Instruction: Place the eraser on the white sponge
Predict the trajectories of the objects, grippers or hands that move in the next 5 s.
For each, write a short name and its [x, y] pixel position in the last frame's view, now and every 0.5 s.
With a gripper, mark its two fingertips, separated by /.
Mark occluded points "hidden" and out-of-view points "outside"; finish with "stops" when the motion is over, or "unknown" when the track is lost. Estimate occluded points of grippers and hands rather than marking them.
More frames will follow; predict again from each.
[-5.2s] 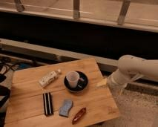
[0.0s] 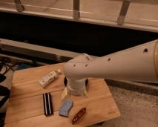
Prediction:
robot's right gripper: [65, 100]/[86, 96] [61, 101]/[82, 96] [60, 98]/[80, 93] [49, 88]/[68, 81] [40, 87]/[59, 79] [39, 91]/[58, 83] [36, 97]/[56, 89] [37, 97]/[57, 89] [40, 98]/[57, 92] [40, 98]/[58, 93] [39, 98]/[56, 92]

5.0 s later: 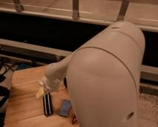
black striped eraser: [48, 104] [48, 104] [49, 104] [49, 104] [50, 104] [50, 103] [51, 103] [51, 103] [51, 103] stops
robot's right gripper: [39, 98]/[56, 92] [40, 101]/[57, 94] [40, 103]/[57, 96] [39, 99]/[56, 92] [39, 99]/[55, 93] [40, 101]/[56, 95] [42, 100]/[54, 96] [46, 99]/[51, 98] [49, 97]/[50, 96] [49, 96]/[51, 95] [50, 96]/[52, 95]

